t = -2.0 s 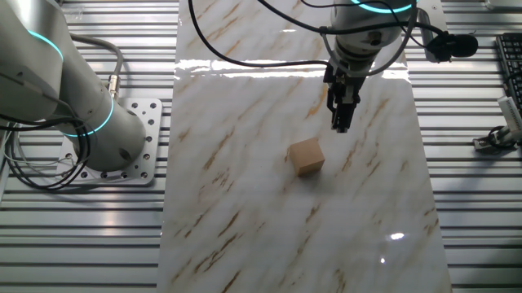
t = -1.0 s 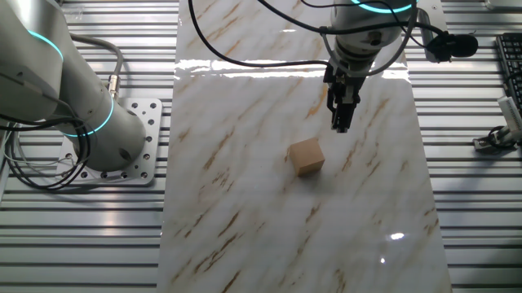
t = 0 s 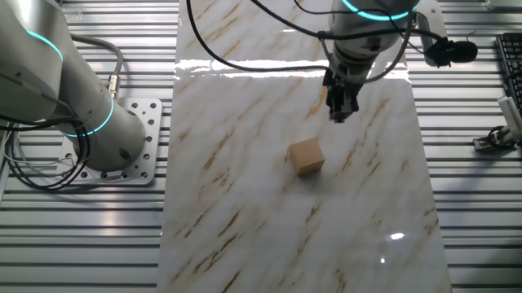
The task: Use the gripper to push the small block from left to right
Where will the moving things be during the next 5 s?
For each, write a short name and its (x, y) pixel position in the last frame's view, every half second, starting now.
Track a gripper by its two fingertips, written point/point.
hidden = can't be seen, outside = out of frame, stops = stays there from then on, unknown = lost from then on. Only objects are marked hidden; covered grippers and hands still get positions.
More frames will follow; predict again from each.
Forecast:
gripper: (333, 97)/(335, 118) (333, 108)/(333, 109) (333, 109)/(333, 109) (331, 118)/(331, 118) (331, 126)/(331, 126) (335, 140)/(335, 140) (335, 146)/(335, 146) (336, 154)/(336, 154) (334, 159)/(334, 159) stops

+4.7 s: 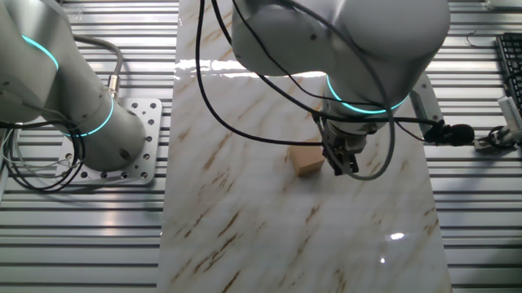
gripper: (333, 159)/(333, 159) (332, 158)/(332, 158) (332, 158)/(332, 158) (332, 159)/(332, 159) (333, 159)/(333, 159) (333, 160)/(333, 160) (333, 160)/(333, 160) (332, 161)/(332, 161) (333, 168)/(333, 168) (332, 172)/(332, 172) (328, 173)/(328, 173)

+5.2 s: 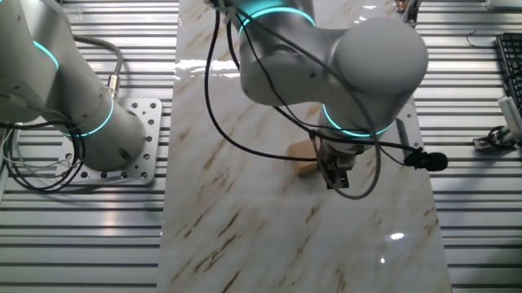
small wooden block: (307, 157) (307, 157) (307, 156) (306, 153) (303, 145) (300, 141) stops
gripper: (327, 174)/(327, 174) (321, 173)/(321, 173) (318, 172)/(318, 172) (318, 164)/(318, 164) (316, 155)/(316, 155) (311, 152)/(311, 152) (311, 152)/(311, 152) (327, 162)/(327, 162) (334, 171)/(334, 171) stops

